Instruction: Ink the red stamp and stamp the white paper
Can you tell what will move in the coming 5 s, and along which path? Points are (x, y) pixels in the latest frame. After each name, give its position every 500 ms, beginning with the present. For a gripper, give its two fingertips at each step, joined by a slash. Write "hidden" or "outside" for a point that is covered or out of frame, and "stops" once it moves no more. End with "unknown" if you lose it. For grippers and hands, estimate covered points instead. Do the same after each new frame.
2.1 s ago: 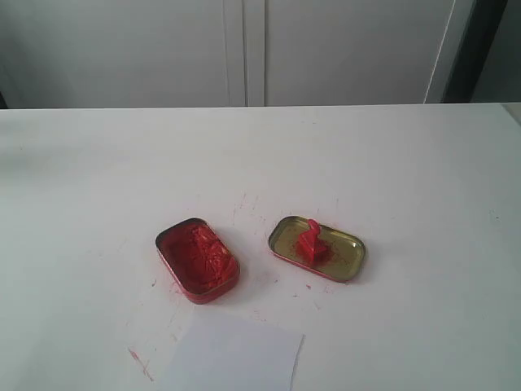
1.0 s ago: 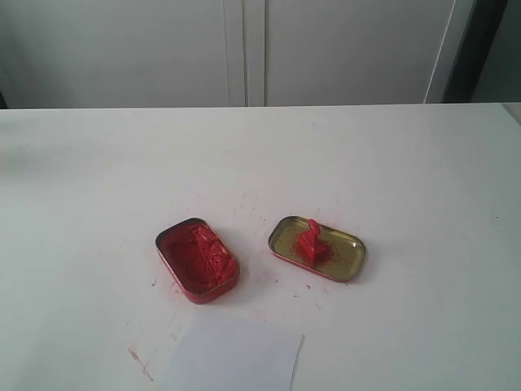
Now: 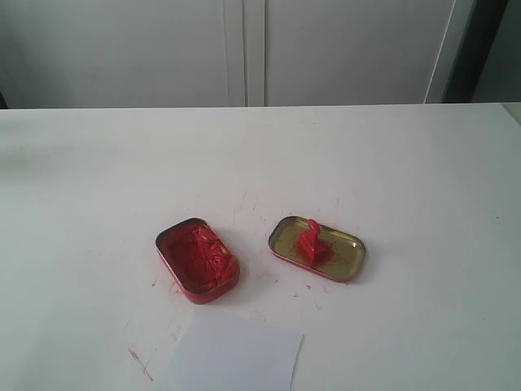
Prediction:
robot's right gripper: outside outside outside outside (428, 198)/(428, 198) (352, 202)/(352, 202) (313, 210)/(314, 210) (302, 227)/(323, 219) (308, 230)/(329, 222) (304, 242)/(326, 235) (307, 245)/(321, 240)

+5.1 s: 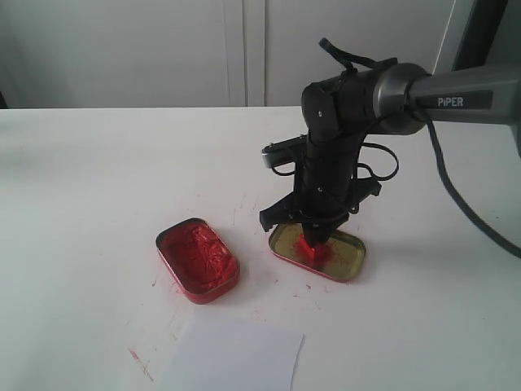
red stamp: (313, 243) (311, 229) (299, 219) (260, 214) (221, 213) (209, 225) (197, 237) (194, 245) stops
robot's right gripper: (310, 244)/(319, 241) (310, 238)/(318, 236) (299, 222)/(307, 220) (257, 226)/(265, 223) (207, 221)/(216, 218) (195, 239)/(203, 234) (193, 243)/(201, 239) (193, 251)/(200, 247) (197, 260)/(204, 255) (197, 263)/(205, 259) (189, 251)/(197, 247)

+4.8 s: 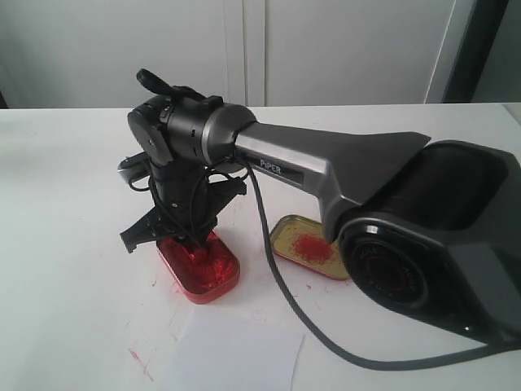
red stamp: (196, 248) (190, 242) (180, 233) (180, 234) (179, 236) (178, 239) (173, 223) (180, 226) (192, 239) (204, 266) (215, 306)
red ink paste tin: (198, 261) (191, 256) (181, 250) (179, 252) (179, 256) (179, 260) stops
robot's right gripper: (192, 254)/(200, 250) (186, 249)/(194, 245) (172, 236)/(181, 233) (172, 244)/(181, 242) (175, 245)/(183, 243) (173, 242)/(182, 241) (167, 225)/(176, 223) (171, 235)/(180, 233) (182, 240)/(191, 236) (197, 268)/(206, 263) (208, 315)/(216, 307)

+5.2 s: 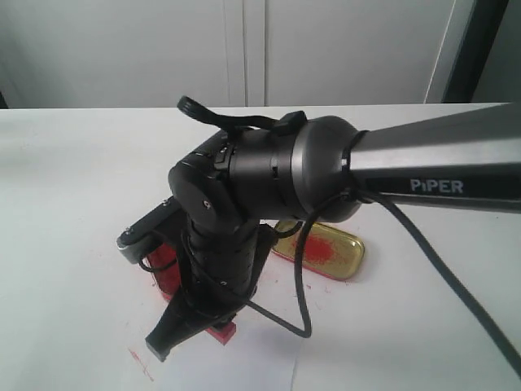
red stamp: (220, 322) (232, 343) (231, 346) (232, 353) (232, 353) (232, 352) (228, 346) (220, 325) (220, 320) (223, 310) (223, 310)
white paper sheet: (233, 361) (233, 361) (233, 361) (233, 361) (233, 361) (232, 361) (227, 356) (216, 339) (219, 335) (254, 339) (308, 361)
robot's right gripper: (215, 327)/(223, 319) (225, 350)/(233, 341) (224, 350)/(231, 341) (231, 366)/(238, 356) (233, 369)/(240, 360) (232, 367)/(240, 358) (219, 350)/(227, 342) (210, 325)/(219, 317) (214, 319)/(222, 311) (220, 309)/(227, 301) (220, 309)/(228, 301)

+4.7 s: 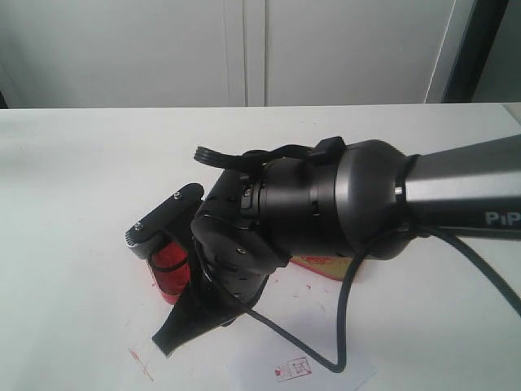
red stamp: (223, 310) (222, 310) (212, 308) (203, 294) (200, 262) (205, 210) (208, 183) (216, 191) (222, 201) (225, 206) (229, 215)
white paper sheet: (301, 362) (312, 361) stops
robot's right gripper: (220, 309)/(228, 301) (219, 309)/(227, 301) (209, 308)/(217, 302) (201, 299)/(210, 295) (195, 271)/(204, 269) (213, 206)/(220, 207) (196, 184)/(203, 187) (213, 190)/(219, 193) (218, 202)/(224, 206) (220, 203)/(227, 208) (220, 207)/(229, 213)

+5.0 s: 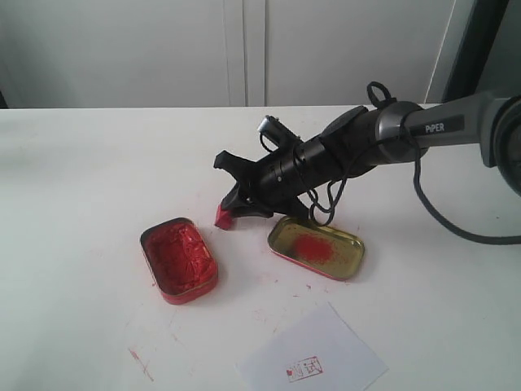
red stamp: (230, 216) (233, 217) (236, 217) (239, 217) stops
robot's right gripper: (220, 208)/(230, 214) (219, 208)/(234, 218) (229, 210)/(251, 221) (243, 206)/(266, 215) (247, 203)/(259, 208) (261, 208)/(262, 209) (321, 216)/(322, 216) (332, 219)/(332, 219) (398, 199)/(398, 199) (475, 203)/(475, 203) (511, 212)/(511, 212)

